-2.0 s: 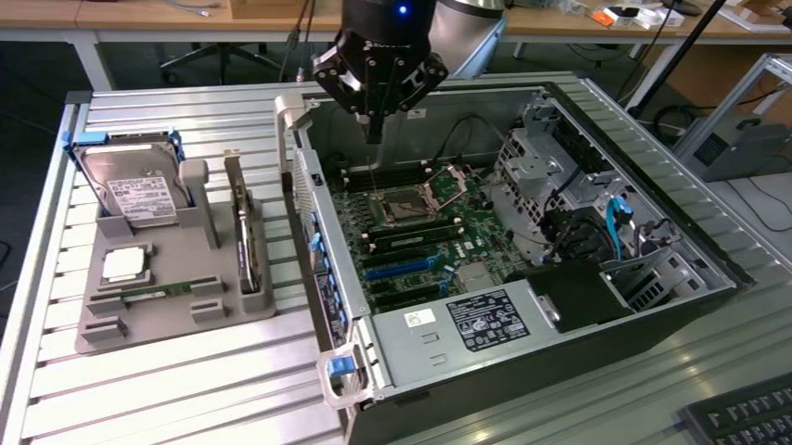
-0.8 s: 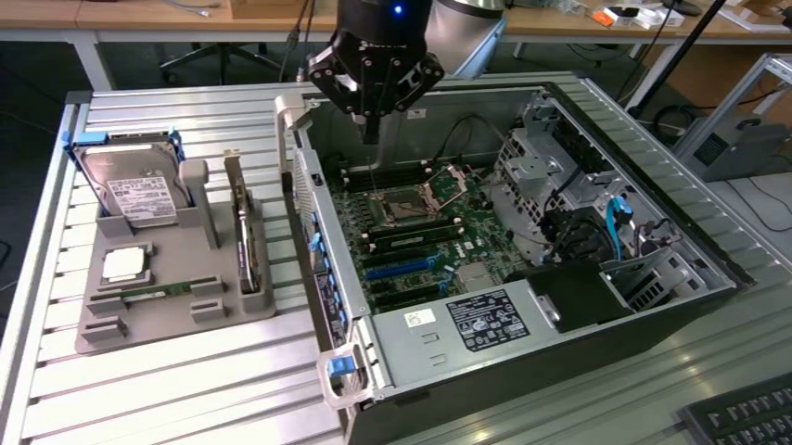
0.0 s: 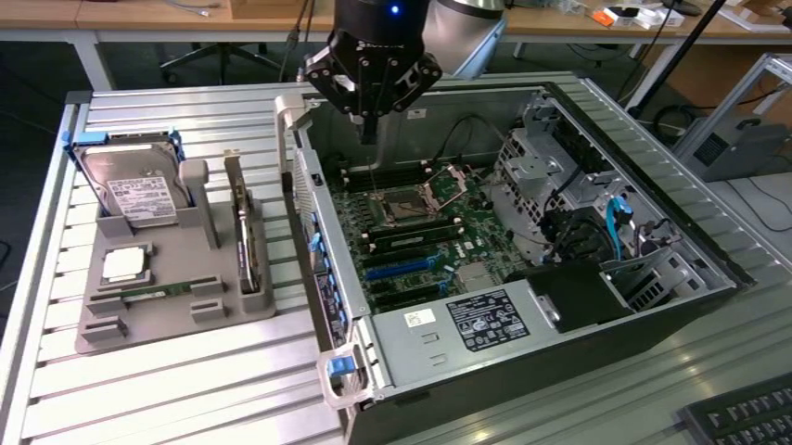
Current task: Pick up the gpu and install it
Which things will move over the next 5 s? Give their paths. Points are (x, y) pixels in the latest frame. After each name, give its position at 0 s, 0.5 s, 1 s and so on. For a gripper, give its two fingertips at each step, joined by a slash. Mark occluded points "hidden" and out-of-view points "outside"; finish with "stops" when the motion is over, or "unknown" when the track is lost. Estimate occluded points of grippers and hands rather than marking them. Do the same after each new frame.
gripper: (366, 138)/(366, 138) (365, 138)/(364, 138) (363, 138)/(363, 138) (362, 138)/(361, 138) (361, 138)/(360, 138) (359, 138)/(359, 138) (357, 139)/(357, 139) (357, 139)/(356, 139) (351, 139)/(351, 139) stops

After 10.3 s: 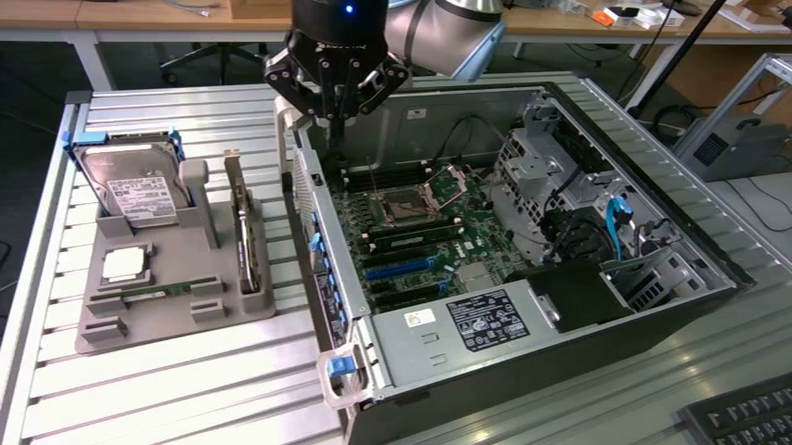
gripper: (335, 141)/(334, 141) (334, 141)/(333, 141) (333, 141)/(332, 141) (332, 141)/(331, 141) (331, 141)/(330, 141) (327, 142)/(327, 142) (322, 142)/(321, 142) (319, 143)/(318, 143) stops

